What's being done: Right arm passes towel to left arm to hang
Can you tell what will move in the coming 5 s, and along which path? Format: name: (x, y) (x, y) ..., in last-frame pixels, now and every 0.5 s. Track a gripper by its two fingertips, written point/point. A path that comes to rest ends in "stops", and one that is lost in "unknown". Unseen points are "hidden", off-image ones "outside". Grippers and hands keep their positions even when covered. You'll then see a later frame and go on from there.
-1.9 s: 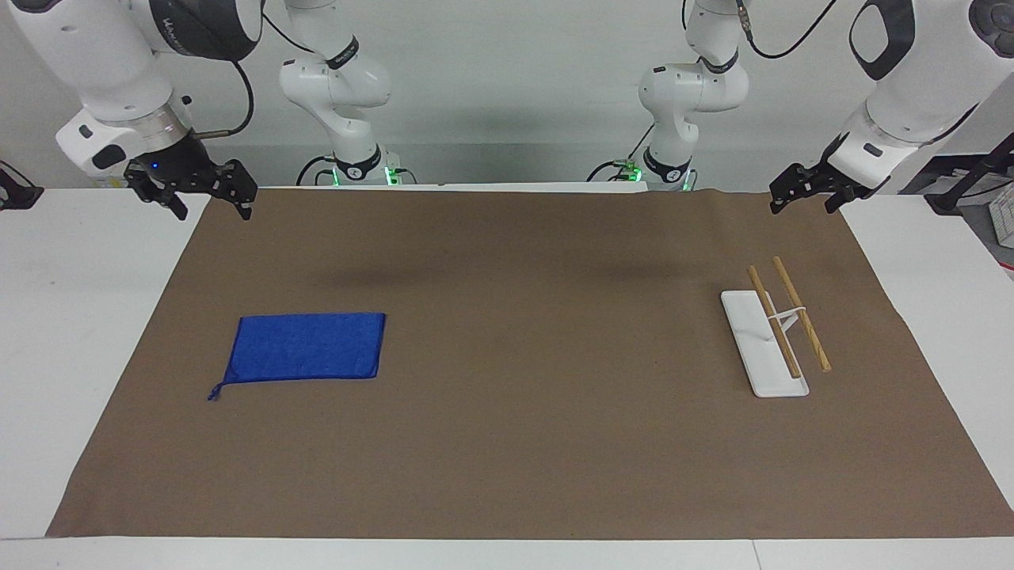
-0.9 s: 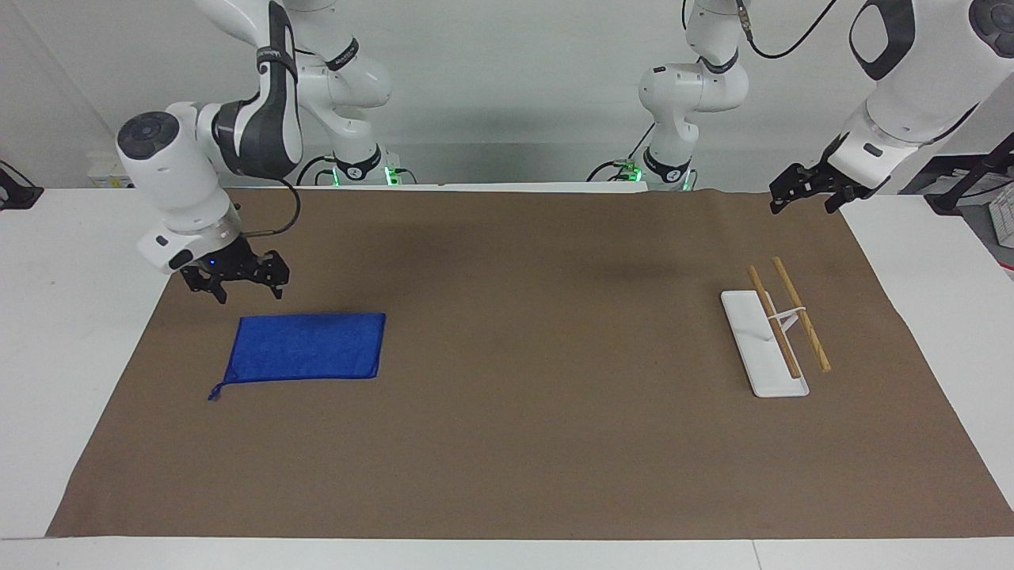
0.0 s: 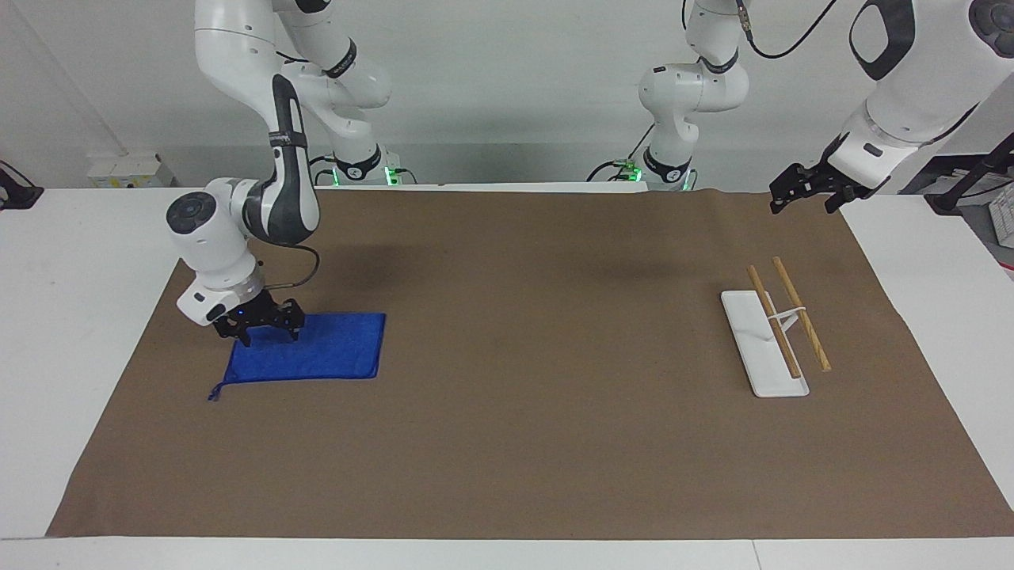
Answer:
blue towel: (306, 347) (306, 347) (305, 347) (304, 345) (357, 330) (423, 311) (536, 278) (609, 252) (665, 231) stops
robot's left gripper: (777, 209)/(828, 207) (777, 209)/(828, 207) (777, 209)/(828, 207) (777, 209)/(828, 207) (777, 209)/(828, 207) (776, 207)/(827, 205) (759, 234)/(790, 214) (725, 268)/(715, 230) (716, 264)/(700, 225) (705, 256)/(695, 231) (695, 244)/(695, 243)
robot's right gripper: (251, 343)/(295, 338) (258, 347)/(300, 339) (269, 348)/(291, 344) (279, 347)/(282, 346) (318, 323)/(321, 322) (418, 285)/(420, 286) (533, 257)/(535, 258) (616, 231)/(618, 233) (654, 210)/(655, 212) stops

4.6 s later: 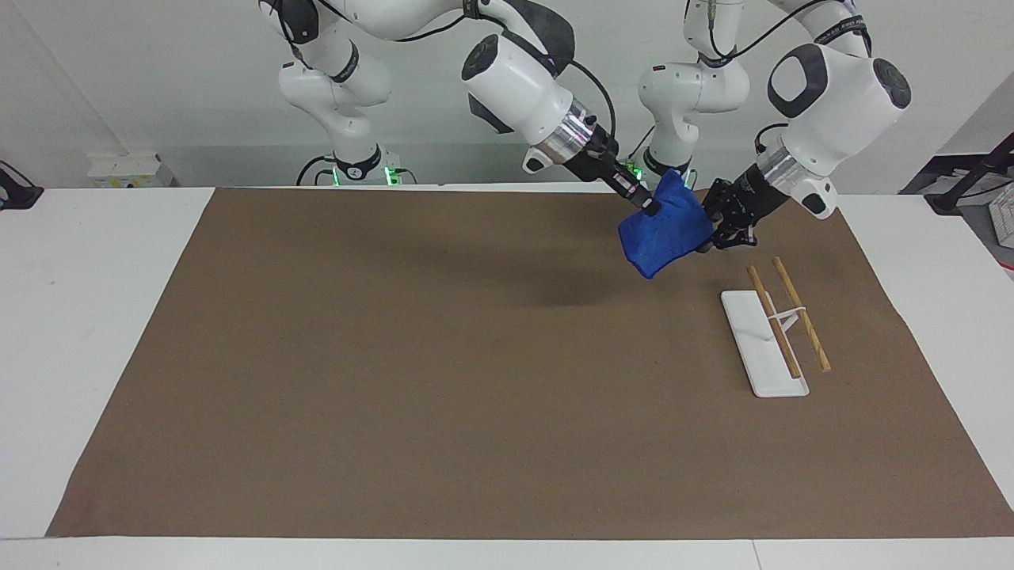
blue towel: (664, 230) (663, 228) (676, 243) (681, 275) (696, 282) (734, 304) (758, 314) (773, 315) (785, 317) (790, 319) (797, 319)
robot's left gripper: (702, 253)/(695, 235) (694, 244)/(694, 243) (694, 244)/(694, 243) (705, 255)/(705, 254) (728, 265)/(728, 264) (768, 283)/(769, 283) (781, 290)/(782, 290) (810, 296)/(811, 296) (832, 299)/(834, 299) (837, 300)/(838, 300) (849, 302)/(851, 302)
robot's right gripper: (656, 209)/(657, 211) (656, 209)/(657, 211) (651, 206)/(660, 215) (620, 221)/(653, 227) (505, 289)/(549, 279) (333, 291)/(381, 284) (242, 260)/(294, 262) (226, 241)/(280, 244) stops

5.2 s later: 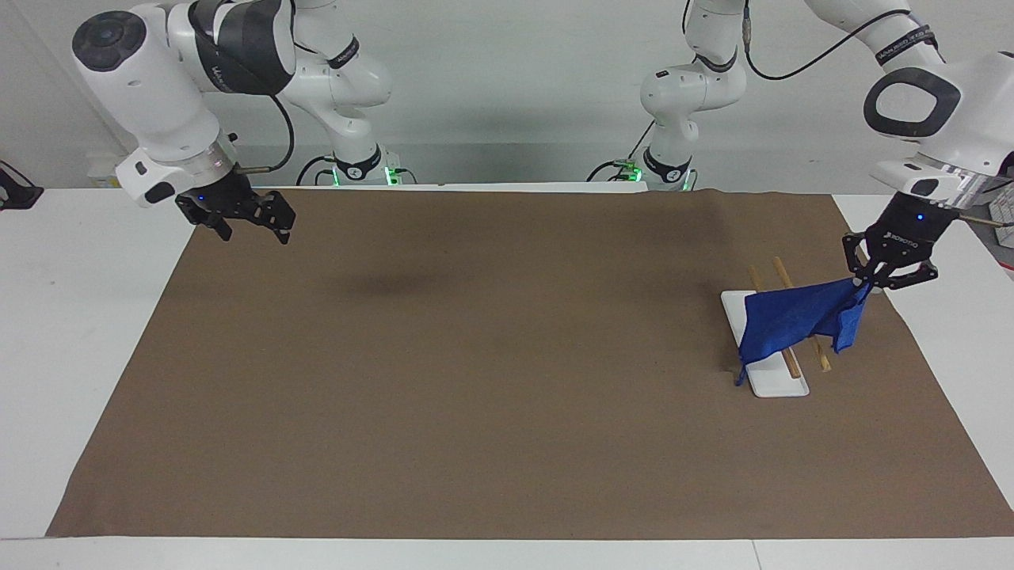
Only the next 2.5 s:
robot's left gripper: (858, 299)/(860, 300) (853, 293)/(855, 294) (845, 290)/(854, 295) (845, 286)/(873, 299) (845, 274)/(899, 293) (840, 236)/(892, 244)

